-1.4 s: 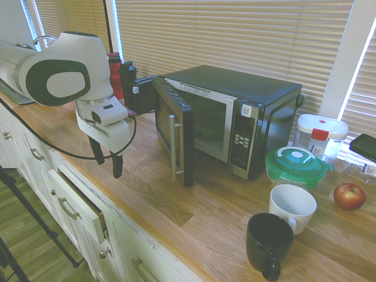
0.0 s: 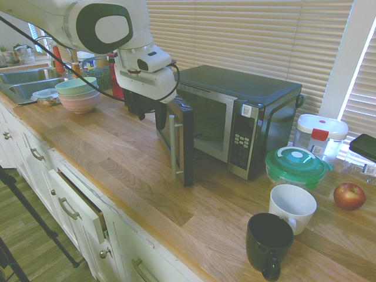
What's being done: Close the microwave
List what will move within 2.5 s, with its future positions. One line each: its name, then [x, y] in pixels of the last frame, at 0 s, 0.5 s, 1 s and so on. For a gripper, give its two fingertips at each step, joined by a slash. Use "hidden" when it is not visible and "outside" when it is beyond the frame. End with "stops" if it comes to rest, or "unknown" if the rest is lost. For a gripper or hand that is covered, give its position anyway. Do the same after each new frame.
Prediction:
microwave door: [172, 129] [180, 127] [189, 124] [191, 122] stops
robot gripper: [142, 120]/[160, 129] [163, 117]/[184, 126] [184, 114]/[207, 123] [187, 106]/[211, 112] [177, 107]/[203, 113] [165, 110]/[192, 117]

